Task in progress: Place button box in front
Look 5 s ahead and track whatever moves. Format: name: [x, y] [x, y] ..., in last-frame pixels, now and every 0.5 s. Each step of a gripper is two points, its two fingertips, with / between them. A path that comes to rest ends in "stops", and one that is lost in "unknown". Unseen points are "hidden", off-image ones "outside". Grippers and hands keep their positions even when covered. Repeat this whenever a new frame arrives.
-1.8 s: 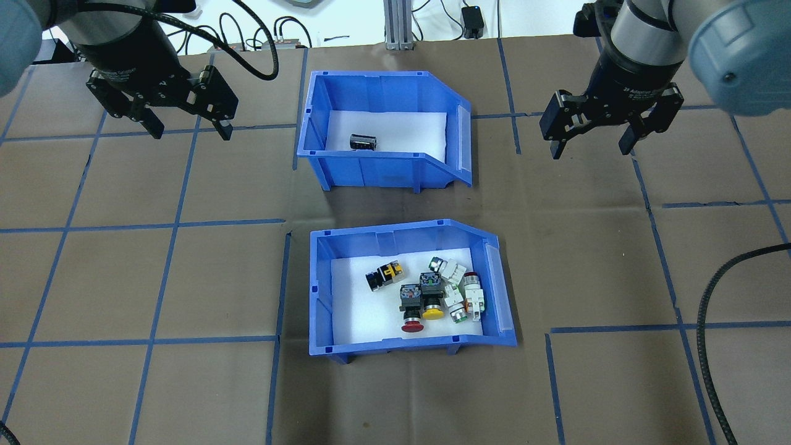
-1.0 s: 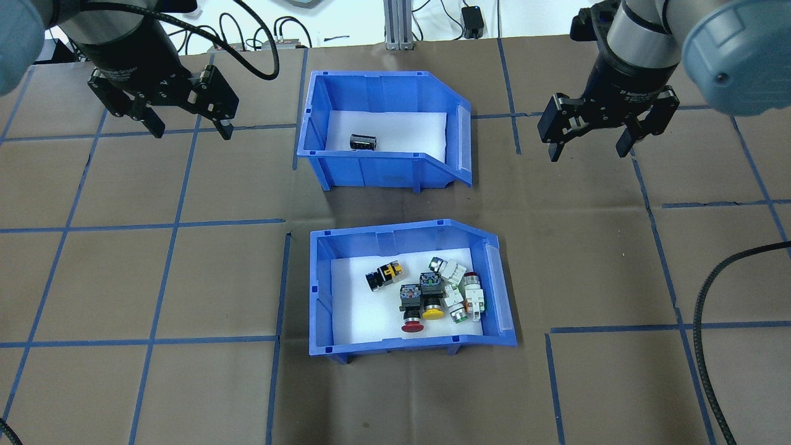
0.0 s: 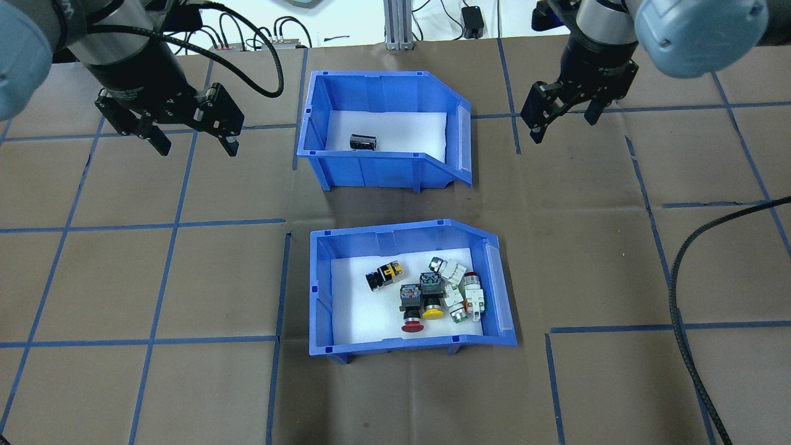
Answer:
blue bin with dark capacitors: [386, 130] [386, 130] [386, 130] [386, 130] [386, 130] [386, 130] [386, 130] [401, 115] [442, 92] [554, 72] [636, 82]
robot's left gripper: [171, 149]/[233, 151] [181, 180]/[243, 180] [195, 216]/[259, 206] [219, 295]/[275, 255] [275, 351]/[302, 290] [325, 366]/[336, 304] [361, 375]/[366, 316] [376, 381]/[376, 321] [388, 369]/[387, 316] [382, 351]/[382, 338] [401, 327]/[401, 327]
robot's right gripper: [536, 139]/[588, 123] [496, 100]/[528, 64] [427, 99]/[446, 59] [366, 141]/[374, 101] [364, 166]/[368, 127] [367, 173]/[369, 146] [368, 159]/[368, 155] [374, 148]/[374, 147] [441, 110]/[441, 110] [555, 84]/[555, 84] [649, 113]/[648, 113]

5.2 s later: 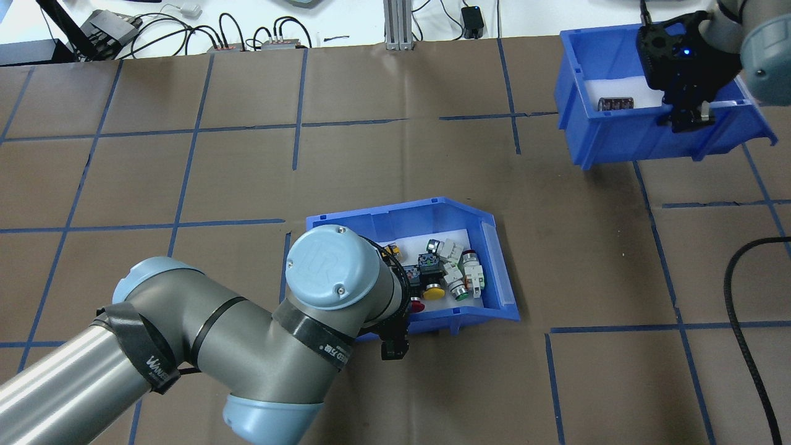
blue bin with dark capacitors: [661, 95] [666, 161] [662, 174] [659, 176] [658, 176] [656, 180] [654, 182] [641, 188] [611, 198] [535, 242] [500, 259]
blue bin with push buttons: [410, 268] [379, 237] [328, 188] [332, 118] [379, 89] [419, 101] [419, 114] stops
robot's left gripper: [401, 316]/[401, 316] [370, 294]/[370, 294] [305, 236]/[305, 236] [311, 149]/[311, 149] [379, 118]/[379, 118] [412, 141]/[415, 109] [410, 136]/[414, 94] [350, 109]/[367, 63] [232, 104]/[282, 69] [165, 128]/[235, 118] [163, 177]/[233, 173]
robot's right gripper: [672, 142]/[672, 142] [677, 206]/[677, 205] [671, 218]/[671, 217] [668, 218]/[668, 217] [667, 219]/[667, 218] [666, 221]/[666, 220] [665, 222]/[665, 221] [648, 231]/[648, 231] [583, 262]/[583, 261] [529, 292]/[529, 291] [496, 310]/[496, 309]

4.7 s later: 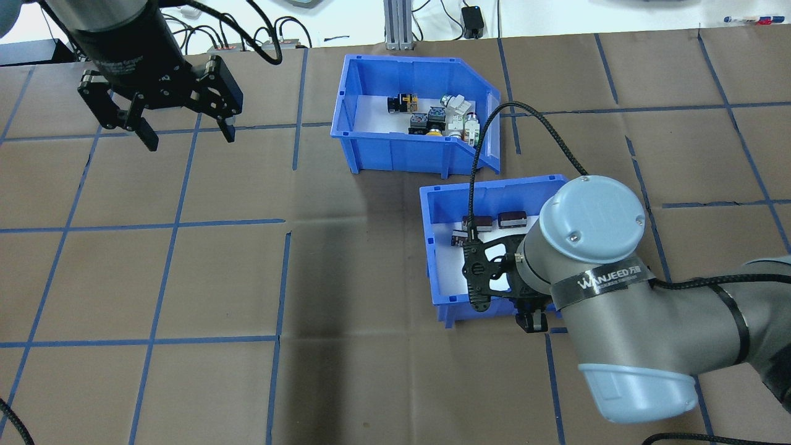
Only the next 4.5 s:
blue bin with dark capacitors: [518, 248] [489, 265] [465, 275] [457, 274] stops
robot's left gripper: [159, 146]/[230, 139] [167, 185]/[236, 183] [164, 195]/[233, 197] [160, 193]/[229, 198] [158, 194]/[227, 198] [154, 196]/[224, 201] stops
robot's right gripper: [514, 299]/[514, 298] [484, 318]/[484, 317] [451, 329]/[451, 328] [443, 334]/[443, 322] [442, 356]/[442, 298] [444, 346]/[445, 288] [489, 300]/[501, 242] [536, 216]/[577, 175] [542, 147]/[603, 139] [548, 143]/[613, 147]

